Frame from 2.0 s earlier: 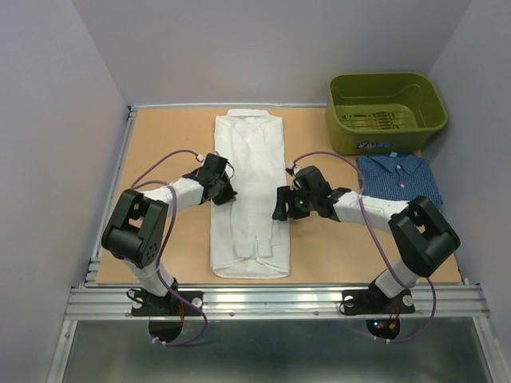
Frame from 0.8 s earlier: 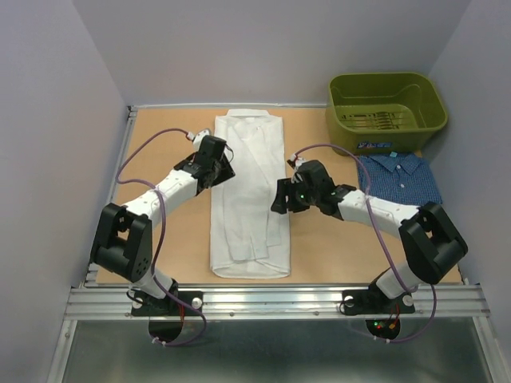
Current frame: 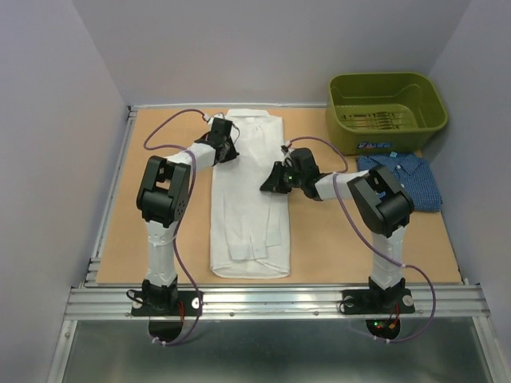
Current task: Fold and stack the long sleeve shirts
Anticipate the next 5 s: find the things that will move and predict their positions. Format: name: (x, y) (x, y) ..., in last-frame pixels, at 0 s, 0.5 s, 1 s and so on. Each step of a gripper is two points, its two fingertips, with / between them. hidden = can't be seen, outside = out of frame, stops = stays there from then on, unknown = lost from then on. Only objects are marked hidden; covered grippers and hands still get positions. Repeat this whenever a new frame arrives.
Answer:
white long sleeve shirt: (251, 195) (253, 195) (256, 194) (261, 193) (263, 194) (263, 194) (260, 193) (255, 191) (253, 189) (252, 188) (250, 184)
robot's left gripper: (232, 156)/(233, 156) (228, 157)/(229, 157) (217, 158)/(218, 158) (211, 156)/(215, 153) (209, 159)/(214, 155) (210, 166)/(213, 164) (208, 166)/(208, 166) (203, 166)/(203, 166) (188, 168)/(203, 155) (222, 187)/(239, 179) (221, 176)/(237, 169)
robot's right gripper: (260, 188)/(261, 188) (265, 188)/(267, 188) (263, 181)/(267, 180) (267, 183)/(273, 182) (243, 198)/(250, 196) (236, 226)/(243, 223) (242, 238)/(245, 237) (245, 241)/(249, 239) (257, 227)/(269, 221) (291, 221)/(308, 218) (286, 219)/(303, 217)

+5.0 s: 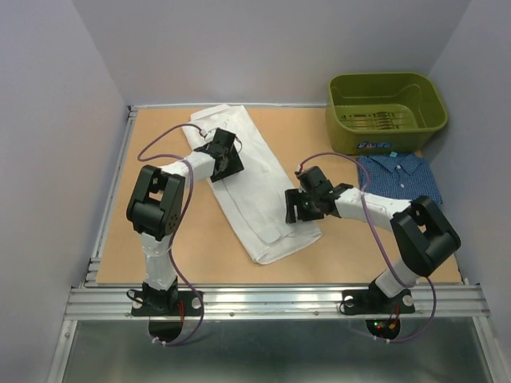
white long sleeve shirt: (250, 184) (247, 182) (247, 182) (247, 182) (247, 183) (247, 189) (245, 185) (239, 168) (234, 160) (230, 154) (228, 151)
robot's left gripper: (221, 177)/(237, 170) (208, 187)/(228, 176) (231, 244)/(251, 235) (245, 253)/(256, 248) (251, 253)/(251, 253) (246, 257)/(246, 257) (243, 248)/(243, 248) (229, 199)/(229, 199) (212, 178)/(212, 178) (206, 174)/(206, 174) (201, 170)/(201, 170)
robot's right gripper: (287, 220)/(304, 218) (285, 207)/(307, 205) (304, 212)/(328, 213) (305, 224)/(326, 224) (304, 226)/(313, 226) (310, 232)/(310, 232) (311, 228)/(311, 228) (293, 186)/(293, 186) (273, 160)/(273, 160) (263, 149)/(263, 149) (256, 139)/(256, 139)

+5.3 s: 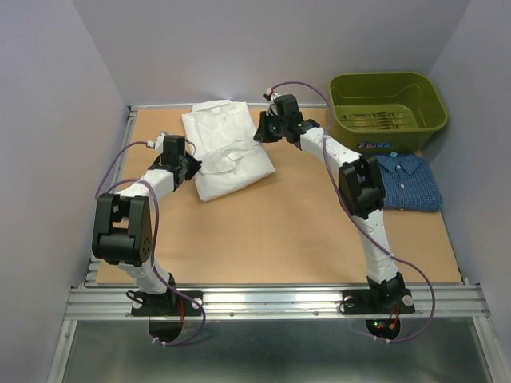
robot's left gripper: (199, 166)/(199, 166) (201, 166)/(201, 166) (198, 161)/(202, 158) (187, 146)/(202, 133) (233, 165)/(248, 162) (240, 150)/(253, 149) (232, 138)/(247, 136) (236, 147)/(252, 144) (237, 153)/(252, 151) stops
robot's right gripper: (255, 138)/(255, 138) (252, 140)/(254, 140) (245, 132)/(262, 129) (251, 135)/(268, 132) (264, 154)/(279, 151) (263, 162)/(277, 160) (261, 167)/(274, 165) (258, 168)/(268, 167) (257, 166)/(268, 165) (256, 167)/(266, 165) (254, 167)/(260, 167)

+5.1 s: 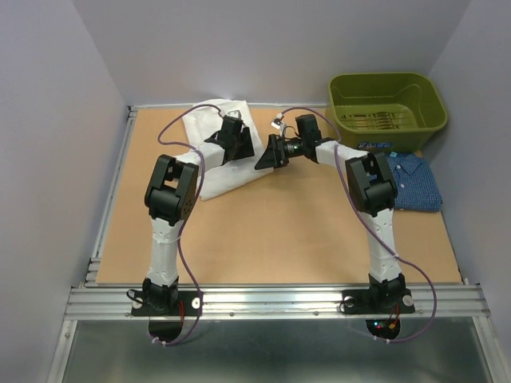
white long sleeve shirt: (227, 150) (232, 148) (233, 148) (233, 148) (234, 149) (237, 152) (238, 152) (240, 153) (241, 153) (245, 161) (251, 183)
robot's left gripper: (238, 155)/(252, 153) (240, 156)/(254, 152) (239, 152)/(257, 148) (198, 127)/(215, 119) (199, 161)/(215, 154) (206, 169)/(220, 162) (223, 187)/(227, 185) (221, 195)/(226, 191) (211, 152)/(228, 146) (228, 187)/(242, 182) (267, 212)/(284, 208)
robot's right gripper: (254, 169)/(260, 170) (259, 182)/(265, 184) (266, 163)/(279, 161) (238, 165)/(244, 165) (250, 176)/(251, 177) (262, 177)/(263, 178) (262, 164)/(263, 165) (274, 176)/(275, 177) (275, 172)/(290, 175) (292, 188)/(309, 188) (303, 197)/(321, 199)

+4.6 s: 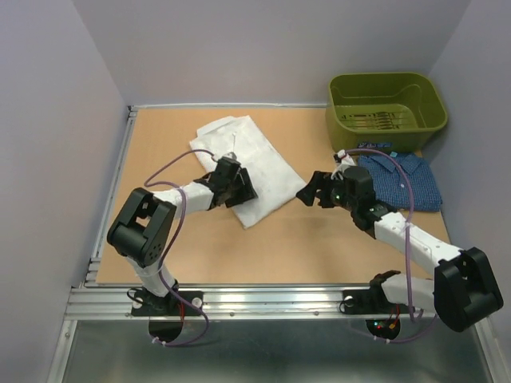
white long sleeve shirt: (248, 170) (252, 188) (254, 195) (247, 199) (242, 201) stops
robot's left gripper: (243, 202)/(257, 197) (251, 185)/(269, 179) (213, 182)/(226, 176) (199, 203)/(209, 193) (235, 196)/(244, 191) (260, 231)/(262, 230) (246, 231)/(247, 231) (247, 211)/(249, 210) (248, 198)/(249, 197) (237, 191)/(252, 186) (276, 218)/(297, 228)
robot's right gripper: (297, 194)/(314, 194) (302, 199)/(319, 202) (298, 213)/(313, 215) (296, 208)/(312, 208) (289, 200)/(301, 200) (289, 224)/(290, 224) (291, 239)/(292, 239) (286, 212)/(287, 213) (280, 201)/(282, 202) (285, 187)/(297, 192) (324, 179)/(346, 187)

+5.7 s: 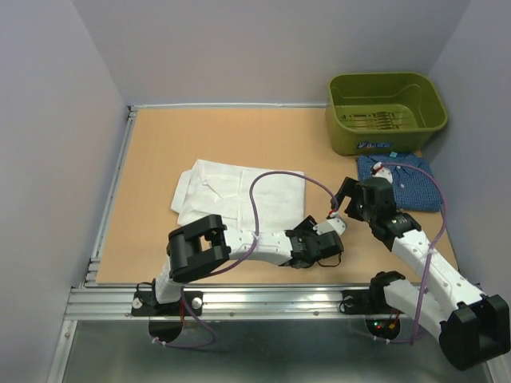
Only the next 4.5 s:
white long sleeve shirt: (240, 201) (239, 201) (240, 201) (245, 204) (253, 209) (256, 212) (269, 205) (280, 199) (280, 200) (277, 204)
robot's left gripper: (298, 234)/(310, 247) (297, 237)/(299, 240) (295, 238)/(295, 238) (303, 238)/(303, 238) (314, 233)/(317, 235) (269, 212)/(291, 216) (205, 219)/(224, 212) (217, 222)/(229, 215) (225, 219)/(230, 215) (232, 218)/(232, 218)
robot's right gripper: (334, 199)/(358, 207) (330, 200)/(353, 209) (311, 201)/(329, 211) (294, 203)/(305, 213) (295, 214)/(296, 215) (296, 210)/(296, 210) (310, 185)/(310, 185) (316, 182)/(316, 182) (318, 176)/(318, 176) (309, 176)/(309, 176)

